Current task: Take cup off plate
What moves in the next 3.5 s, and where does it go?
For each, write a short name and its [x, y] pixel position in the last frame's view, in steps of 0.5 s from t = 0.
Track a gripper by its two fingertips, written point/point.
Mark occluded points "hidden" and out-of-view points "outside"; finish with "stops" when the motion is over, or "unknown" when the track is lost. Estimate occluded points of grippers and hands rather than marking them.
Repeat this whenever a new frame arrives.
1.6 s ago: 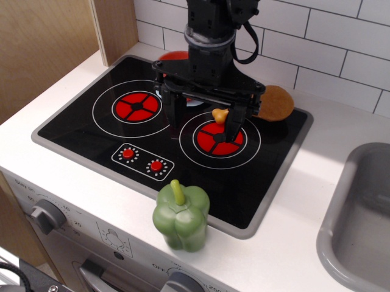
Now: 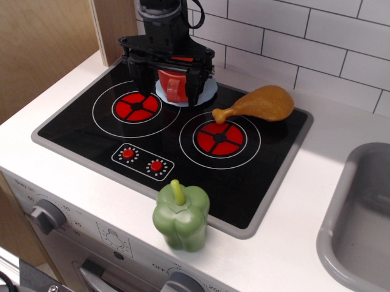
red cup: [180, 76] [180, 76] [176, 68] [151, 75] [123, 93] [116, 105] stops
black gripper: [145, 96]/[193, 105] [158, 101]/[186, 107] [155, 92]/[174, 97] [126, 101]/[142, 105] [95, 119]/[113, 123] [84, 128]/[110, 132] [76, 119]/[126, 125] [93, 76]/[144, 80]

